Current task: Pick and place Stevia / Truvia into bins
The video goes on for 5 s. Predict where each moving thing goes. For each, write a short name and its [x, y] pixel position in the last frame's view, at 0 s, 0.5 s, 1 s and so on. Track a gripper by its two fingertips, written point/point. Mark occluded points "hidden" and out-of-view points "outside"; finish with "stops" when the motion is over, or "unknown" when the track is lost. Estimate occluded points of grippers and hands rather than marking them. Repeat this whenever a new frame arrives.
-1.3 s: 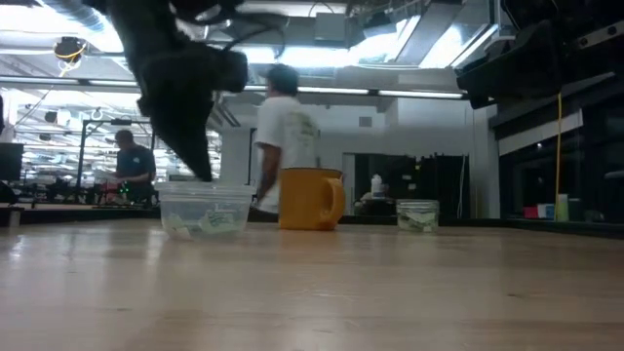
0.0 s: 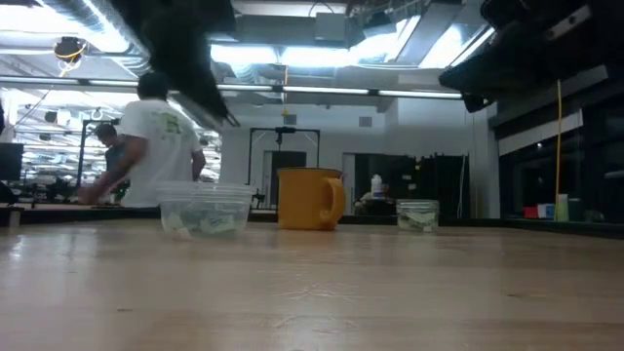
robot's left gripper: [224, 119]/[225, 118] [219, 88]/[219, 88] [179, 88]/[179, 88] [174, 98]/[174, 98] stops
robot's right gripper: [439, 85]/[439, 86] [432, 81]/[432, 81] [448, 55]/[448, 55] [481, 61]/[481, 61] [481, 90]/[480, 90] [481, 95]/[480, 96] [482, 95]/[480, 97] [500, 78]/[497, 80] [502, 78]/[498, 79] [502, 72]/[499, 74] [502, 72]/[498, 74]

